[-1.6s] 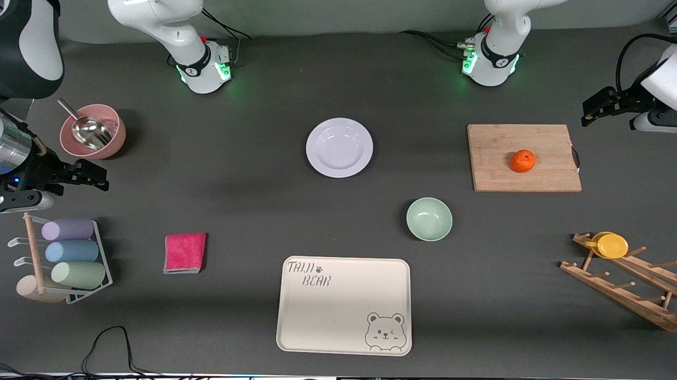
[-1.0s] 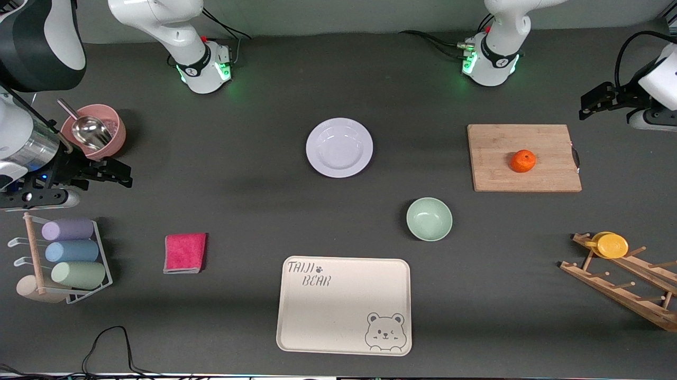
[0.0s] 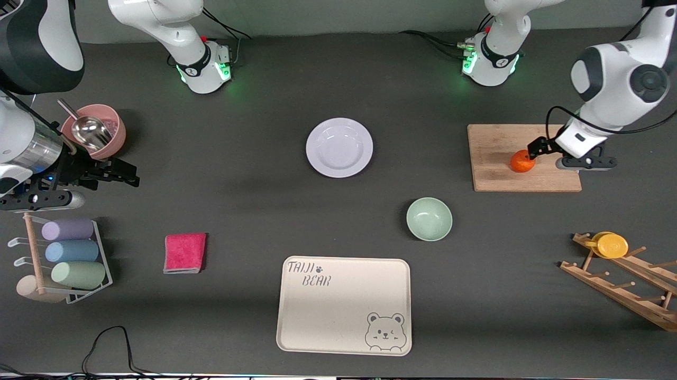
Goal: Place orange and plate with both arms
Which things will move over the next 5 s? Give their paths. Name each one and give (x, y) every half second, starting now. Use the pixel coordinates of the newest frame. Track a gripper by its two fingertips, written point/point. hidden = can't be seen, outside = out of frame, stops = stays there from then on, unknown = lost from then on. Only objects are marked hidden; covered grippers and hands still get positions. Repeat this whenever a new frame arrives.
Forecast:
orange: (523, 160) (519, 161) (516, 162) (513, 162) (511, 161) (511, 161) (484, 150) (430, 147) (377, 144) (343, 146) (345, 147)
robot's left gripper: (532, 157)/(563, 157) (516, 161)/(543, 161) (507, 161)/(534, 162) (499, 159)/(526, 160) (499, 159)/(519, 160) (499, 156)/(521, 158) (472, 145)/(495, 144) (392, 132)/(413, 125) (337, 135)/(355, 126) (331, 149)/(348, 139) (332, 152)/(354, 140)
robot's right gripper: (99, 186)/(137, 183) (104, 187)/(141, 184) (130, 185)/(157, 184) (170, 185)/(189, 188) (190, 192)/(205, 198) (218, 194)/(227, 203) (244, 180)/(247, 181) (254, 170)/(255, 165) (269, 164)/(270, 156) (277, 163)/(280, 155) (283, 163)/(288, 155)

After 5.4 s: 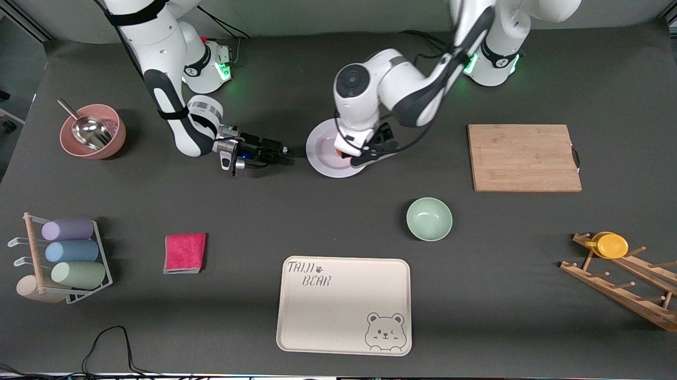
orange: (346, 147) (346, 147) (346, 147) (346, 147) (346, 144) (343, 152) (337, 183) (331, 216) (327, 251) (333, 294) (340, 311)
pale lavender plate: (340, 148) (340, 148) (340, 148) (340, 148) (340, 147) (337, 155) (331, 184) (324, 216) (320, 249) (327, 286) (335, 301)
robot's left gripper: (355, 156)/(383, 145) (474, 158)/(514, 157) (550, 148)/(593, 146) (558, 148)/(598, 146) (573, 153)/(617, 150) (578, 151)/(622, 147) (579, 149)/(625, 145) (577, 151)/(623, 148) stops
robot's right gripper: (290, 162)/(295, 154) (302, 157)/(306, 149) (311, 153)/(317, 142) (314, 153)/(319, 142) (317, 150)/(318, 149) (314, 157)/(314, 156) (308, 175)/(308, 175) (300, 205)/(300, 204) (293, 255)/(293, 255) (302, 292)/(302, 292) (308, 299)/(308, 299)

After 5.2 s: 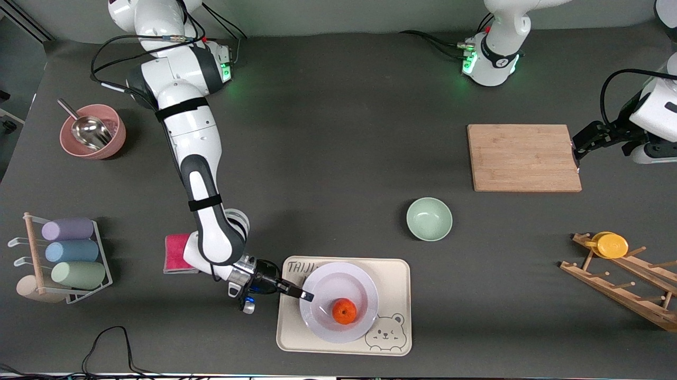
robot's right gripper: (312, 298)/(313, 298) (309, 298)/(312, 301) (297, 302)/(304, 307) (276, 303)/(290, 304) (233, 276)/(256, 272) (201, 247)/(228, 243) (169, 228)/(200, 223) (142, 222)/(172, 216) (133, 222)/(166, 214) (122, 205)/(158, 196) (99, 184)/(136, 173)

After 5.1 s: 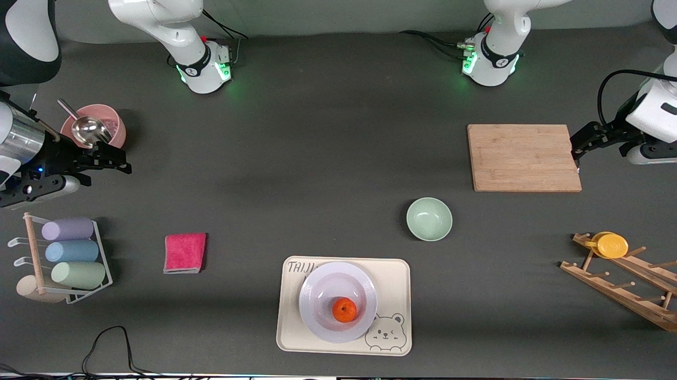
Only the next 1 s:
robot's right gripper: (93, 182)/(130, 171) (109, 166)/(145, 162) (100, 159)/(137, 153)

